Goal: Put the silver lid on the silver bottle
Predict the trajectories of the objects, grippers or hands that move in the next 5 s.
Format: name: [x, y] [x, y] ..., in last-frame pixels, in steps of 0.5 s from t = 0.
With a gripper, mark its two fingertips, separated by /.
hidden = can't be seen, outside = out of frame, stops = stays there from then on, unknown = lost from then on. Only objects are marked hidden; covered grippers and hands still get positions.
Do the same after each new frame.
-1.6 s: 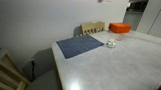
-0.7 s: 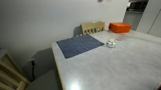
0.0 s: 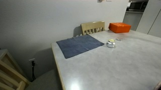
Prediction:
gripper: outside [156, 8]/[150, 7] [151, 7]/[144, 6] [142, 20]/[134, 19] [139, 22]/[131, 21] [129, 29]/[120, 30] [124, 31]/[116, 32] [125, 33]/[118, 34] [124, 36]/[118, 37] [124, 38]/[119, 40] [124, 38]/[119, 40]

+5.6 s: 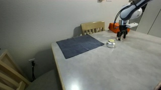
gripper: [124, 38]/[120, 40] [123, 38]/[119, 40] [120, 38]/[115, 40] [121, 38]/[115, 40] [122, 38]/[115, 40] [120, 38]/[115, 40] stops

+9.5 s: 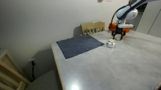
silver lid: [119, 40] [119, 40] [118, 40] [118, 40] [118, 40] [118, 40] [118, 40] [118, 40] [115, 40] [112, 40] [111, 40]
gripper: [121, 39]/[114, 39] [121, 39]/[114, 40] [122, 39]/[114, 40] [122, 40]/[114, 40] [121, 40]/[114, 40] [123, 38]/[115, 38] [128, 36]/[121, 37] [125, 38]/[120, 40] [121, 39]/[117, 41] [116, 37]/[111, 40] [116, 37]/[109, 40]

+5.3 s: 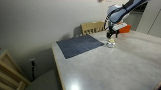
silver lid: [111, 40] [112, 40] [112, 40] [112, 40] [112, 39] [112, 39] [112, 39] [112, 39] [113, 37] [114, 34] [114, 35]
gripper: [116, 38]/[110, 40] [116, 38]/[112, 41] [116, 39]/[112, 42] [116, 39]/[112, 42] [116, 39]/[112, 42] [115, 40]/[112, 41] [116, 39]/[112, 41] [116, 38]/[112, 41] [116, 36]/[111, 39] [117, 31]/[112, 34] [118, 34]/[113, 37]

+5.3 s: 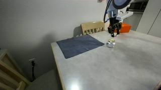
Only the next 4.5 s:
silver lid: [114, 35] [114, 36] [112, 39] [111, 40] [110, 40] [109, 40] [109, 40] [109, 38] [110, 38] [111, 40]
gripper: [118, 34]/[113, 37] [117, 35]/[113, 38] [115, 38]/[112, 40] [114, 40]/[111, 42] [113, 39]/[110, 42] [112, 39]/[109, 42] [112, 39]/[109, 41] [112, 37]/[108, 40] [113, 37]/[109, 39] [115, 39]/[111, 41]

